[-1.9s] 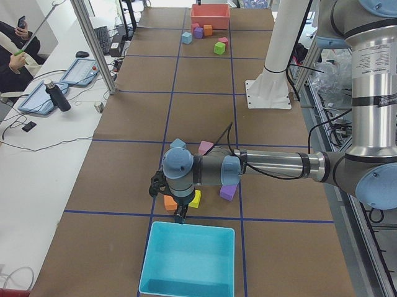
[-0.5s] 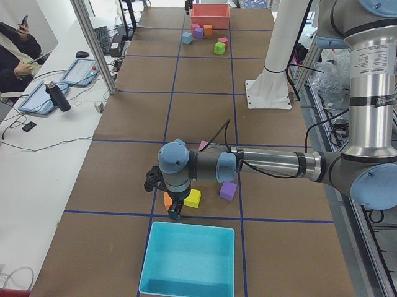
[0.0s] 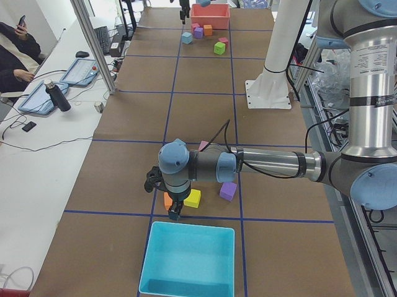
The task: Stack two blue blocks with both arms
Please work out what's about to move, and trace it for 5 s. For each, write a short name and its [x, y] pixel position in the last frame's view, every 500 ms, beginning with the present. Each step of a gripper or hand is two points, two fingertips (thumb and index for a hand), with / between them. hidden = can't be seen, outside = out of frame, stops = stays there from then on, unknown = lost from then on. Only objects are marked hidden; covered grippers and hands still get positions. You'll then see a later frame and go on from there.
light blue block: [187, 38] [187, 38] [187, 38] [187, 38] [187, 38] [185, 39] [183, 40] [180, 42] [185, 55] [191, 72] [197, 86]
hand on the left: [31, 74]/[34, 77] [31, 75]/[34, 78] [31, 76]/[34, 79] [30, 76]/[33, 79] [30, 77]/[33, 80] [32, 74]/[35, 77] [36, 67]/[39, 70] [40, 61]/[43, 64] stops
hand on the right: [25, 24]/[17, 26] [25, 24]/[18, 26] [26, 24]/[19, 27] [26, 24]/[19, 27] [25, 25]/[18, 27] [25, 25]/[18, 27] [26, 26]/[19, 28] [27, 26]/[20, 28] [27, 28]/[23, 30] [26, 29]/[27, 33] [25, 30]/[30, 35]
robot's right gripper: [184, 26]/[188, 20] [181, 35]/[186, 29] [184, 38]/[188, 32] [186, 38]/[190, 32] [187, 40]/[191, 34] [187, 43]/[191, 36] [187, 43]/[189, 39] [181, 45]/[183, 41] [183, 62]/[183, 58] [192, 85]/[193, 79] [198, 92]/[199, 86]

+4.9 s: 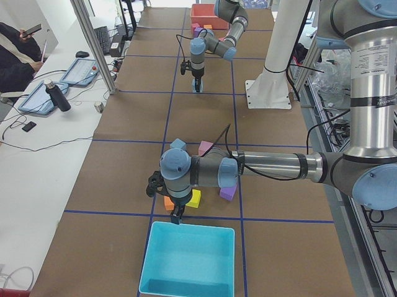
hand on the left: [40, 62]/[43, 65] [40, 62]/[43, 65] [40, 62]/[43, 65] [40, 62]/[43, 65] [40, 61]/[43, 64] [39, 59]/[43, 62] [33, 51]/[37, 55] [24, 41]/[27, 45] [21, 42]/[25, 46] [24, 52]/[29, 56] [27, 57]/[32, 61]
hand on the right: [25, 30]/[30, 35] [24, 31]/[29, 35] [22, 31]/[28, 35] [22, 31]/[27, 35] [22, 30]/[25, 34] [23, 28]/[21, 33] [23, 28]/[18, 31] [23, 27]/[15, 30] [24, 25]/[15, 26] [26, 20]/[18, 20] [28, 17]/[19, 17]
robot's left gripper: [179, 219]/[187, 197] [179, 219]/[187, 197] [179, 219]/[187, 197] [179, 219]/[187, 197] [175, 215]/[184, 194] [153, 198]/[165, 179] [150, 180]/[161, 162] [157, 158]/[168, 143] [166, 150]/[175, 137] [171, 146]/[181, 135] [172, 149]/[181, 137]
robot's right gripper: [198, 92]/[199, 85] [198, 93]/[199, 86] [197, 95]/[198, 88] [196, 95]/[197, 86] [185, 78]/[187, 69] [182, 55]/[182, 47] [180, 31]/[180, 25] [192, 10]/[190, 4] [204, 2]/outside stops

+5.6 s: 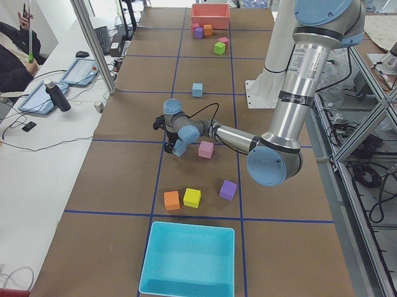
light blue block: [178, 147] [179, 143] [181, 140] [187, 120] [193, 97] [198, 79] [197, 80] stops
hand on the left: [32, 61]/[37, 64] [28, 59]/[34, 63] stops
hand on the right: [30, 15]/[20, 14] [29, 18]/[21, 19] [27, 21]/[22, 24] [28, 23]/[23, 26] [28, 25]/[23, 27] [29, 27]/[24, 29] [29, 29]/[24, 30] [31, 30]/[26, 32] [32, 31]/[28, 33] [34, 33]/[29, 36] [36, 36]/[33, 39]
robot's left gripper: [171, 152]/[180, 141] [172, 153]/[180, 142] [176, 144]/[181, 137] [178, 119]/[180, 112] [188, 91]/[188, 85] [195, 84]/[195, 78] [194, 84]/[194, 79] [194, 85]/[194, 80] [194, 86]/[194, 79] [194, 83]/[195, 74] [190, 81]/[192, 72]

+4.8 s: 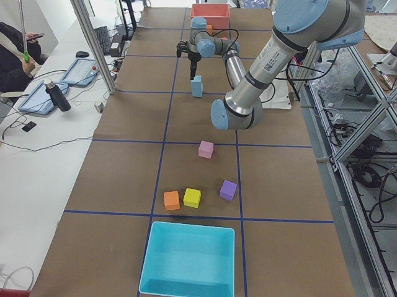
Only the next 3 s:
hand on the left: [27, 59]/[34, 61] [26, 59]/[33, 61] [25, 59]/[32, 61] [26, 59]/[32, 60] [23, 57]/[30, 57] [18, 53]/[25, 53] [14, 50]/[22, 51]
hand on the right: [35, 35]/[30, 37] [37, 38]/[37, 42] [39, 40]/[42, 45] [37, 37]/[36, 43] [34, 34]/[30, 39] [30, 31]/[23, 35] [27, 29]/[19, 32]
robot's left gripper: [192, 80]/[193, 70] [184, 94]/[189, 84] [167, 139]/[176, 126] [166, 195]/[175, 175] [174, 213]/[180, 190] stops

